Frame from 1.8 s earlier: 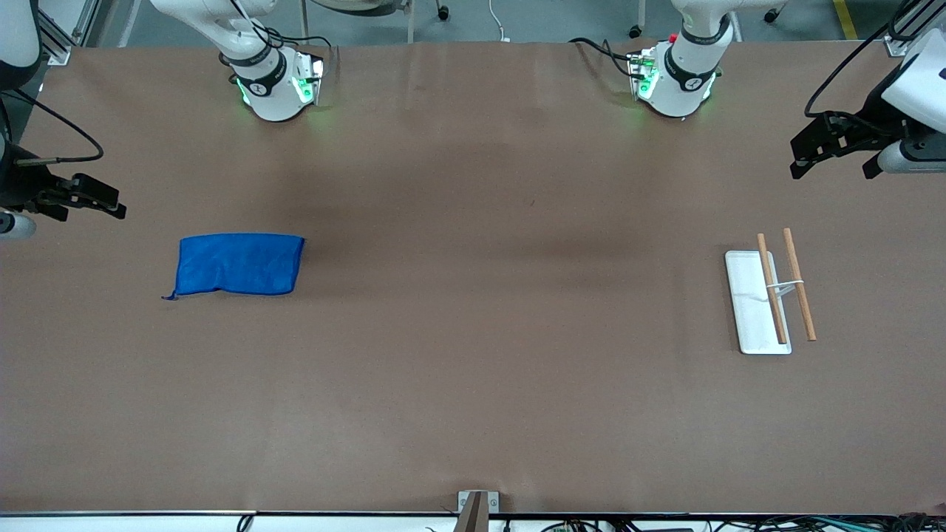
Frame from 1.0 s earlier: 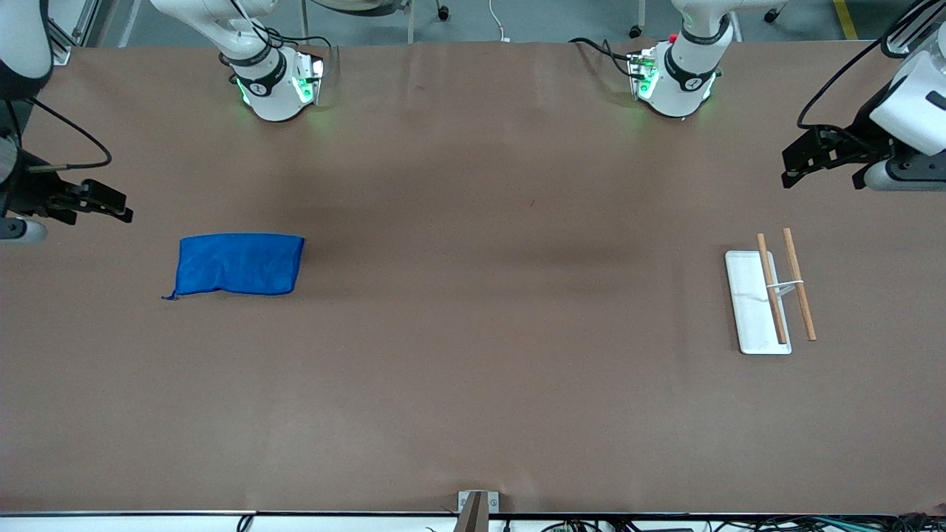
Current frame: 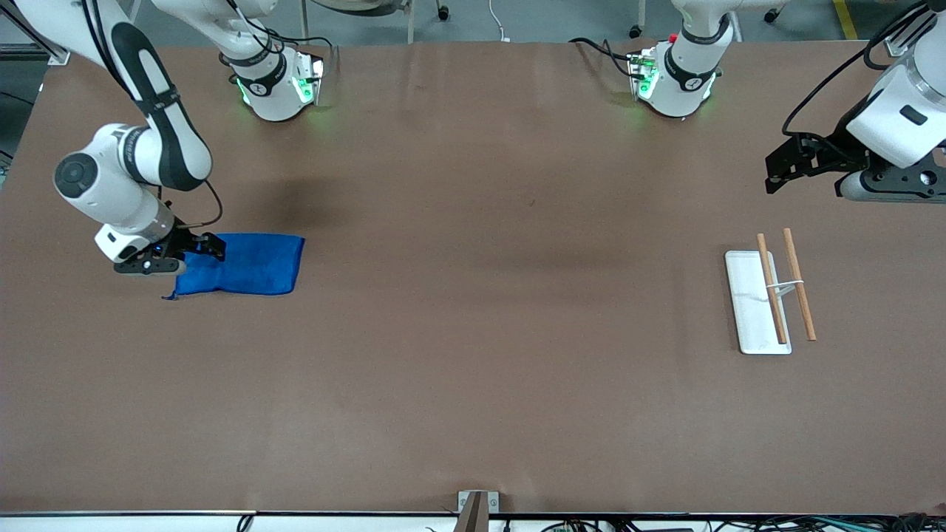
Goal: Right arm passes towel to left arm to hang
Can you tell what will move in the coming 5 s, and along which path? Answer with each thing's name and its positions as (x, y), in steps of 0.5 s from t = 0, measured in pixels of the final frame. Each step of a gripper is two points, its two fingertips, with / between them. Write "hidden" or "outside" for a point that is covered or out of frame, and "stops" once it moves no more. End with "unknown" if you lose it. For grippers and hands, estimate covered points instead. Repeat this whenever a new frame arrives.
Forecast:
blue towel: (239, 265) (239, 265) (239, 265) (239, 265) (239, 266) (239, 269) (219, 270) (175, 269) (138, 244) (163, 239) (243, 250)
robot's left gripper: (769, 189)/(833, 192) (766, 188)/(830, 192) (765, 188)/(829, 191) (765, 188)/(828, 191) (765, 188)/(828, 191) (765, 188)/(828, 191) (753, 187)/(816, 192) (662, 185)/(716, 201) (590, 196)/(629, 220) (550, 189)/(570, 221) (524, 186)/(528, 217)
robot's right gripper: (183, 258)/(220, 257) (205, 262)/(241, 259) (213, 261)/(247, 258) (218, 262)/(247, 259) (227, 264)/(239, 263) (230, 264)/(235, 264) (216, 265)/(221, 265) (164, 262)/(170, 262) (112, 233)/(120, 233) (137, 224)/(145, 223) (234, 235)/(240, 234)

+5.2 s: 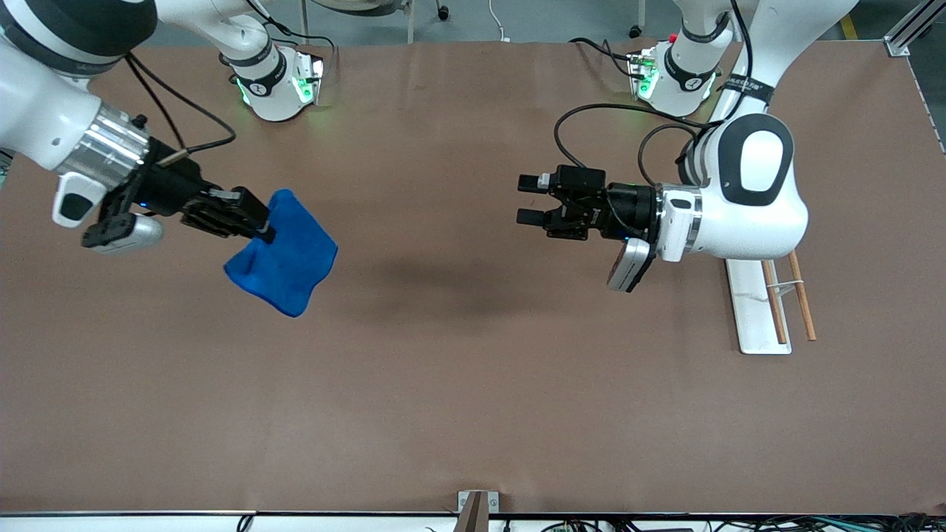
blue towel: (284, 256) (366, 241) (401, 226) (435, 210) (453, 204) (456, 206) (460, 208) (477, 220) (560, 255) (646, 279) (746, 253)
robot's left gripper: (519, 184)/(517, 214) (490, 199)/(482, 221) (470, 225)/(458, 241) (466, 222)/(455, 237) (472, 216)/(462, 231) (479, 223)/(470, 236) (489, 232)/(489, 233) (506, 240)/(506, 241) (561, 262)/(561, 263) (659, 270)/(660, 270) (767, 249)/(768, 249)
robot's right gripper: (270, 239)/(275, 238) (357, 226)/(362, 223) (422, 181)/(425, 177) (439, 176)/(442, 173) (446, 190)/(448, 186) (445, 190)/(448, 186) (445, 190)/(448, 186) (439, 195)/(446, 185) (391, 225)/(413, 204) (314, 269)/(346, 255) (187, 289)/(224, 288)

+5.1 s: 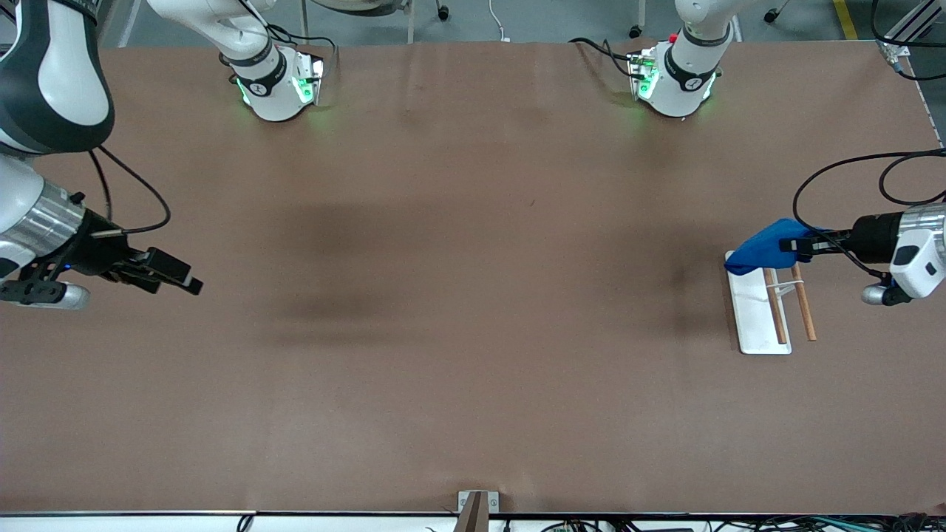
blue towel: (770, 247) (769, 257) (779, 264) (785, 271) (790, 276) (794, 281) stops
robot's left gripper: (780, 246)/(781, 246) (782, 255)/(783, 254) (800, 272)/(801, 271) (804, 285)/(805, 284) (818, 288)/(819, 287) (823, 294)/(824, 294) (827, 295)/(829, 294) (829, 299)/(843, 294) (845, 295)/(878, 286) (820, 259)/(867, 249) (806, 236)/(868, 232)
robot's right gripper: (161, 288)/(200, 289) (106, 277)/(153, 281) (46, 254)/(97, 262) (47, 208)/(100, 214) (59, 197)/(113, 199) (53, 204)/(109, 206) (54, 214)/(109, 216) (54, 226)/(109, 228) (56, 235)/(111, 236) (57, 237)/(112, 238) (45, 236)/(102, 237)

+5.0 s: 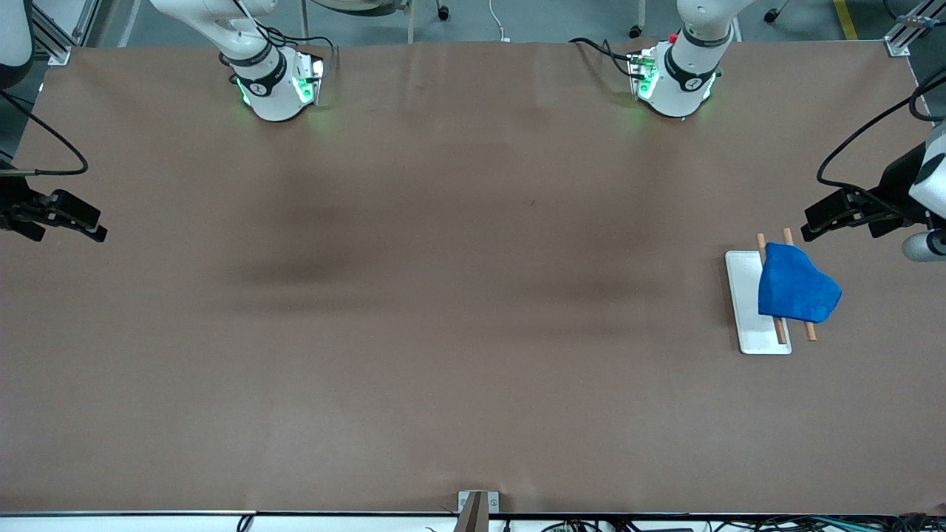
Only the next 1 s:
robot's left gripper: (806, 235)/(868, 231) (823, 194)/(892, 188) (803, 157)/(867, 152)

